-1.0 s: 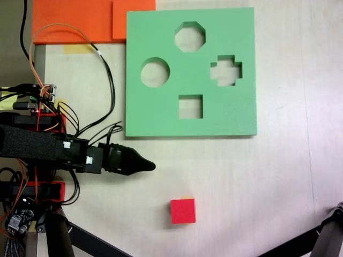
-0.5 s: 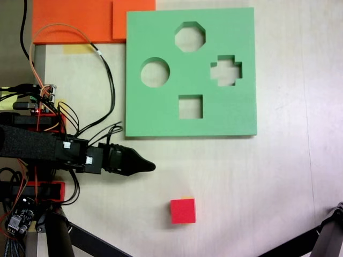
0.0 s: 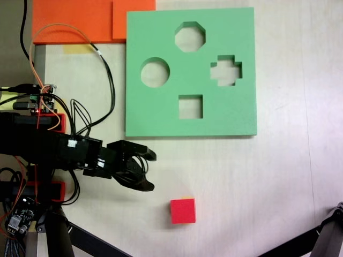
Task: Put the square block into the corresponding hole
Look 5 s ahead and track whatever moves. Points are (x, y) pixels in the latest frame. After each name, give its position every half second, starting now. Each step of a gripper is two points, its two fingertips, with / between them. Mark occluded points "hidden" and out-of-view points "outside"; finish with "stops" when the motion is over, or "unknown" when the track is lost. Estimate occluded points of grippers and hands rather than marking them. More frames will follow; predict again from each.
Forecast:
red square block: (183, 211) (183, 211) (183, 210) (183, 209) (183, 205) (181, 184) (183, 119) (186, 104) (188, 103) stops
black robot gripper: (156, 157)/(154, 187) (160, 179)/(159, 224) (167, 185)/(166, 223) (175, 190)/(172, 223) (181, 191)/(178, 218) (179, 169)/(177, 197) (175, 105)/(179, 132) (177, 89)/(182, 115) (182, 89)/(184, 114) (187, 86)/(188, 120) (154, 109)/(166, 143)

